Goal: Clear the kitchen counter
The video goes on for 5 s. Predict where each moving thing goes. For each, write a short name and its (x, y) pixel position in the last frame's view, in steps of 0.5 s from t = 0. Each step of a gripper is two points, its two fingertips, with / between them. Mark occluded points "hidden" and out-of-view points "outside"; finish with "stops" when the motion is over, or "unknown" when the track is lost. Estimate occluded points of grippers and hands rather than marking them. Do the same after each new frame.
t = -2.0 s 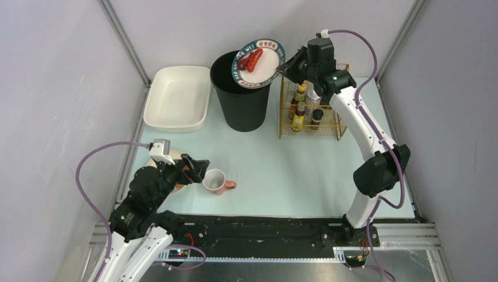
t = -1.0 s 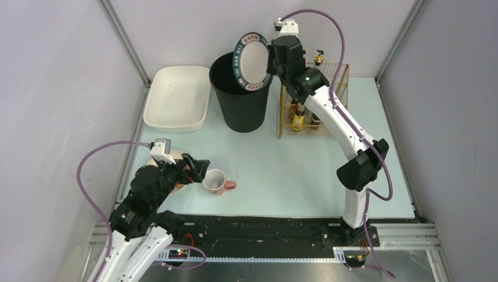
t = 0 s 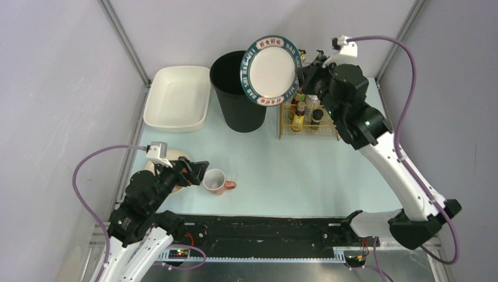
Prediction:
green-rimmed plate: (272, 70) (252, 133) (236, 156) (226, 160) (226, 158) (218, 151) (199, 137) (181, 122) (169, 96) (171, 84) (181, 86)
robot's left gripper: (188, 160)/(207, 161) (190, 157)/(204, 156) (196, 157)/(202, 156) (200, 159)/(203, 158) (204, 157)/(204, 157) (196, 152)/(196, 152) (181, 142)/(181, 142) (164, 133)/(164, 133) (154, 106)/(154, 106) (157, 93)/(157, 93) (171, 93)/(171, 93)
robot's right gripper: (298, 69)/(299, 69) (277, 121)/(277, 121) (262, 140)/(262, 140) (251, 142)/(252, 142) (251, 139)/(252, 139) (264, 129)/(275, 128) (284, 133)/(295, 133) (283, 143)/(294, 142) (287, 145)/(298, 143) (285, 148)/(295, 146) (284, 150)/(295, 148)

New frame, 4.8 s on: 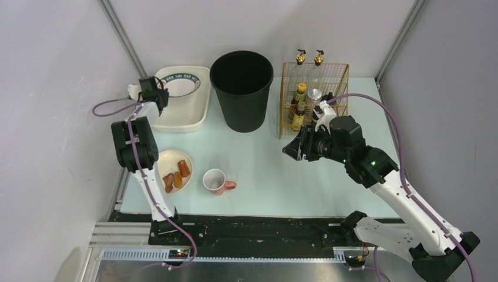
green-rimmed plate: (178, 85) (187, 89) (188, 91) stops
robot's left gripper: (167, 93)/(167, 93) (174, 96)/(174, 91) (177, 105)/(179, 87) (173, 119)/(179, 101) (159, 112)/(169, 93) (149, 152)/(162, 133) (153, 184)/(162, 161) (160, 191)/(171, 169) (163, 181)/(178, 162) (143, 187)/(159, 167) (129, 182)/(148, 165)
robot's right gripper: (284, 149)/(295, 148) (285, 150)/(296, 149) (284, 151)/(295, 150) (285, 154)/(295, 153) (285, 159)/(296, 157) (283, 163)/(294, 160) (281, 167)/(292, 163) (277, 167)/(287, 163) (250, 158)/(260, 157) (240, 158)/(249, 158) (236, 166)/(246, 165)

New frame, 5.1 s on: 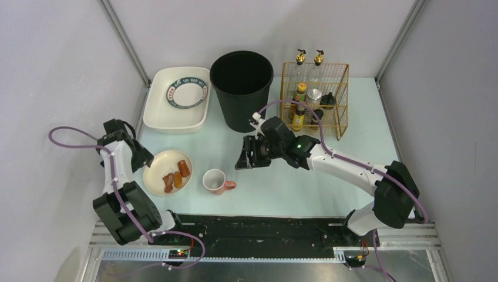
cream plate: (168, 172) (168, 172) (170, 171) (184, 162) (189, 160) (190, 160) (190, 160) (190, 160) (200, 156) (213, 154) (214, 153)
brown meat piece: (168, 183) (168, 183) (170, 181) (183, 173) (188, 169) (188, 169) (188, 169) (188, 169) (196, 166) (208, 162) (209, 162)
orange food piece: (177, 180) (177, 180) (180, 179) (192, 171) (196, 169) (197, 168) (197, 168) (197, 168) (205, 166) (215, 164) (216, 164)
reddish-brown rib piece: (184, 168) (184, 168) (186, 167) (199, 161) (204, 159) (205, 159) (205, 159) (205, 159) (214, 157) (226, 157) (227, 157)
robot's left gripper: (129, 183)/(147, 167) (136, 185)/(150, 177) (145, 184)/(149, 182) (158, 173)/(162, 171) (177, 150)/(181, 149) (188, 144)/(193, 143) (151, 161)/(153, 160) (152, 169)/(152, 169) (173, 164)/(173, 164) (194, 150)/(194, 150) (204, 141)/(205, 141)
robot's right gripper: (236, 167)/(246, 166) (237, 172)/(247, 170) (241, 174)/(250, 172) (243, 175)/(252, 172) (254, 172)/(263, 171) (264, 169)/(273, 169) (264, 170)/(271, 170) (263, 171)/(271, 171) (266, 174)/(274, 173) (271, 169)/(279, 169) (271, 167)/(279, 168)

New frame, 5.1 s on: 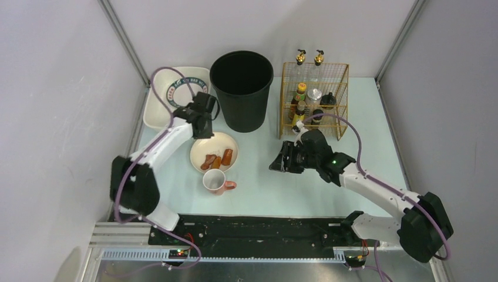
cream plate: (214, 153) (214, 153) (214, 153) (214, 153) (214, 153) (213, 153) (224, 156) (244, 154) (264, 152) (258, 117) (253, 81)
brown meat piece: (209, 162) (209, 162) (209, 162) (209, 162) (209, 161) (209, 162) (220, 164) (240, 164) (260, 163) (253, 132) (246, 93)
orange food piece: (216, 164) (216, 164) (216, 164) (216, 164) (216, 164) (216, 164) (228, 167) (249, 166) (270, 165) (264, 135) (254, 98)
reddish-brown rib piece: (227, 157) (227, 157) (227, 157) (227, 157) (227, 157) (227, 157) (238, 159) (259, 156) (280, 154) (276, 125) (268, 92)
robot's left gripper: (202, 136)/(205, 136) (178, 134)/(200, 131) (167, 147)/(191, 143) (176, 148)/(197, 149) (182, 151)/(202, 152) (186, 151)/(205, 154) stops
robot's right gripper: (270, 167)/(279, 168) (257, 164)/(266, 165) (243, 156)/(252, 157) (239, 156)/(249, 157) (234, 154)/(243, 155) (236, 155)/(236, 155) (247, 155)/(247, 155) (269, 151)/(269, 151) (290, 148)/(290, 148) (288, 114)/(288, 114) (280, 82)/(280, 82)

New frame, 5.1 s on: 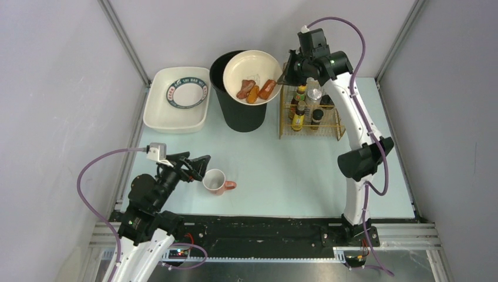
cream plate: (253, 77) (257, 55) (249, 47) (247, 49) (233, 53) (241, 40) (247, 35) (252, 74) (246, 129) (237, 150) (229, 153)
brown meat piece: (245, 89) (247, 64) (240, 56) (243, 59) (233, 65) hidden hidden hidden hidden hidden hidden
orange food piece: (253, 94) (252, 72) (245, 65) (248, 66) (239, 70) hidden hidden hidden hidden hidden hidden
reddish-brown rib piece: (267, 89) (267, 70) (258, 64) (259, 64) (246, 70) hidden hidden hidden hidden hidden hidden
black trash bin: (242, 90) (242, 90) (242, 90) (242, 89) (242, 84) (247, 82) stops
robot's left gripper: (189, 152)/(208, 155) (190, 152)/(209, 155) (190, 152)/(209, 155) (190, 152)/(209, 155) (191, 152)/(210, 155) (192, 154)/(211, 156) (189, 156)/(209, 158) (194, 155)/(212, 160) (182, 146)/(201, 151) (181, 144)/(201, 149) (189, 147)/(205, 152)
robot's right gripper: (280, 82)/(280, 82) (282, 65)/(282, 65) (273, 57)/(273, 57) (272, 54)/(272, 54) (260, 53)/(260, 53) (266, 40)/(266, 40) (277, 38)/(277, 38) (289, 72)/(289, 72) (276, 131)/(276, 131) (267, 142)/(267, 142) (258, 146)/(258, 146)

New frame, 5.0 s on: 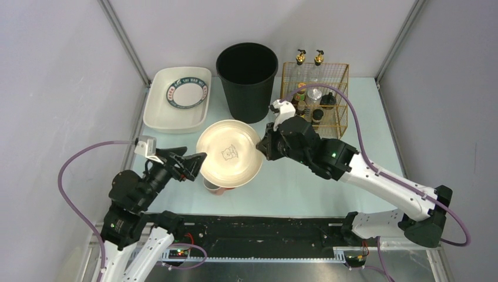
cream plate: (230, 153) (227, 153) (224, 150) (212, 139) (189, 117) (172, 95) (172, 85) (185, 90) stops
robot's left gripper: (187, 147)/(205, 152) (200, 150)/(202, 151) (200, 150)/(200, 150) (189, 140)/(189, 140) (165, 129)/(165, 129) (155, 108)/(155, 108) (157, 98)/(157, 98) (172, 101)/(172, 101) (173, 100)/(177, 90) (171, 110)/(180, 93) (169, 113)/(183, 98)
robot's right gripper: (258, 145)/(258, 145) (256, 146)/(256, 146) (252, 146)/(263, 143) (281, 151)/(294, 149) (290, 154)/(303, 153) (294, 162)/(306, 160) (289, 167)/(301, 166) (286, 166)/(297, 165) (287, 166)/(298, 166) (285, 167)/(296, 167) (291, 172)/(302, 171)

